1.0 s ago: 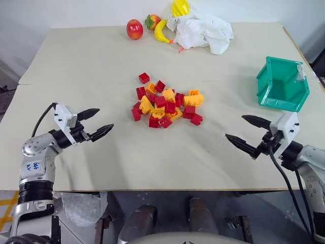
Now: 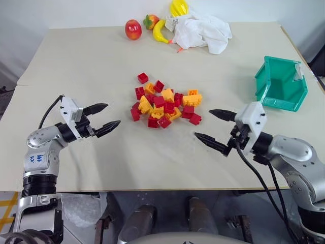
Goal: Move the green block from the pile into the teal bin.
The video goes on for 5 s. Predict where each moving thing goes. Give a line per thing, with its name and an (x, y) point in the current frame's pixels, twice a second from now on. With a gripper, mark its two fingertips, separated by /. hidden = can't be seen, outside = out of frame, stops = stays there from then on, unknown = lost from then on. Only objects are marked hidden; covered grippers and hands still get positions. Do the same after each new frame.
green block: hidden hidden hidden (146, 108) hidden (148, 108) (153, 107) (150, 107) (143, 108) (136, 109) (184, 75)
pile of red and yellow blocks: (164, 103) (159, 103) (152, 105) (155, 106) (154, 106) (159, 105) (164, 105) (160, 105) (154, 107) (149, 108) (156, 106)
left gripper: (108, 105)/(121, 121) (116, 112)/(124, 134) (112, 104)/(122, 126) (111, 103)/(122, 124) (111, 102)/(123, 122) (112, 102)/(123, 123) (112, 102)/(122, 124) (111, 101)/(121, 123) (111, 105)/(121, 128) (109, 110)/(117, 132) (123, 104)/(133, 126)
right gripper: (209, 111)/(194, 133) (150, 110)/(149, 112) (133, 102)/(132, 104) (154, 103)/(153, 105) (139, 106)/(137, 108) (170, 104)/(164, 118) (221, 109)/(213, 133) (155, 95)/(144, 111) (144, 100)/(139, 116) (137, 103)/(133, 113) (186, 70)/(180, 80)

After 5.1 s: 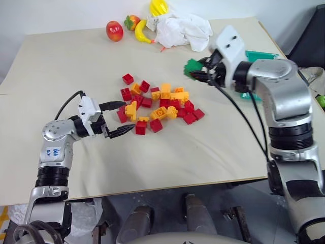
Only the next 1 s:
green block: (193, 69) (267, 59) (264, 75)
left gripper: (126, 103)/(136, 125) (158, 90)/(170, 111) (150, 81)/(164, 99)
right gripper: (196, 63)/(189, 74) (268, 54)/(264, 63) (262, 59)/(244, 75)

